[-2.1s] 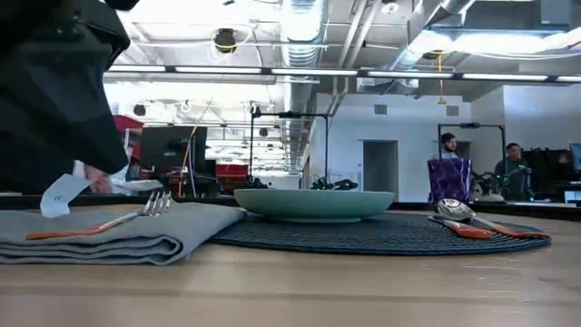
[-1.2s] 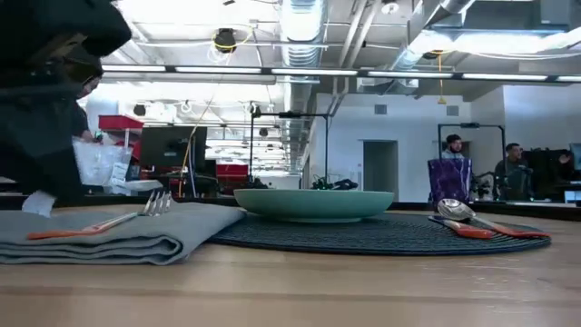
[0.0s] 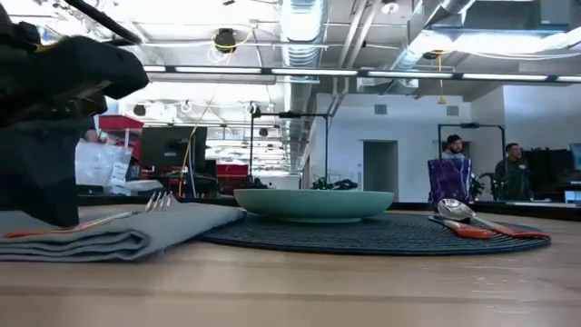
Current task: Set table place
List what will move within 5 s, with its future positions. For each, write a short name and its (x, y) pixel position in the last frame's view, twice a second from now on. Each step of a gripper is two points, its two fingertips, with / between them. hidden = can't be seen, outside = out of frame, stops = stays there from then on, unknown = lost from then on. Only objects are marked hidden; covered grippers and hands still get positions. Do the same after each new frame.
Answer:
folded gray napkin: (102, 233) (108, 224) (139, 216) (155, 213) (149, 214) (143, 215) stops
orange-handled fork: (103, 220) (112, 212) (153, 206) (168, 203) (162, 203) (155, 204) stops
dark round placemat: (361, 233) (360, 232) (355, 230) (348, 230) (344, 231) (339, 231) stops
green plate: (314, 204) (316, 204) (317, 203) (314, 203) (308, 203) (303, 203) stops
orange-handled knife: (463, 228) (460, 228) (451, 229) (445, 229) stops
orange-handled spoon: (482, 220) (481, 219) (478, 219) (474, 219) (471, 219) (467, 220) stops
left gripper: (65, 228)/(78, 224) (76, 219)/(89, 216) (121, 213)/(129, 211) (137, 202)/(143, 199) (137, 181)/(143, 178) (137, 161)/(143, 157) (147, 128)/(153, 124) (165, 87)/(169, 83) (182, 46)/(186, 42) (182, 25)/(185, 20) (174, 17)/(176, 12)
right gripper: outside outside outside outside outside outside outside outside (449, 38)/(453, 40) (445, 61)/(449, 62) (443, 94)/(447, 95)

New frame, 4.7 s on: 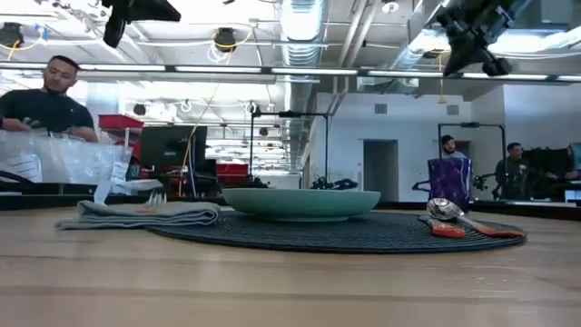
purple cup: (449, 183) (449, 183) (449, 183) (449, 183) (449, 183) (442, 182) (428, 180) (418, 180) (413, 180) stops
left gripper: (178, 21)/(181, 16) (171, 14)/(173, 9) (168, 23)/(171, 17) (168, 21)/(171, 16) (168, 20)/(172, 14) (168, 20)/(171, 14) (168, 20)/(171, 15) (168, 20)/(171, 15) (168, 21)/(171, 15) (163, 30)/(166, 25) (126, 23)/(129, 18)
right gripper: (442, 75)/(446, 76) (444, 106)/(448, 108) (448, 133)/(453, 133) (448, 149)/(467, 148) (456, 164)/(475, 163) (457, 168)/(468, 169) (443, 166)/(450, 167) (424, 168)/(436, 170) (412, 178)/(438, 179) (399, 137)/(422, 144) (469, 53)/(479, 59)

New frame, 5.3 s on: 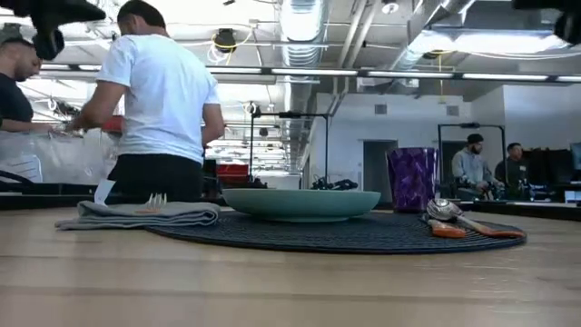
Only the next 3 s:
left gripper: (103, 18)/(106, 14) (148, 51)/(151, 45) (168, 84)/(171, 78) (172, 112)/(175, 106) (160, 123)/(163, 116) stops
right gripper: (511, 3)/(514, 7) (466, 35)/(468, 37) (462, 64)/(464, 68) (457, 105)/(459, 111) (455, 131)/(458, 137) stops

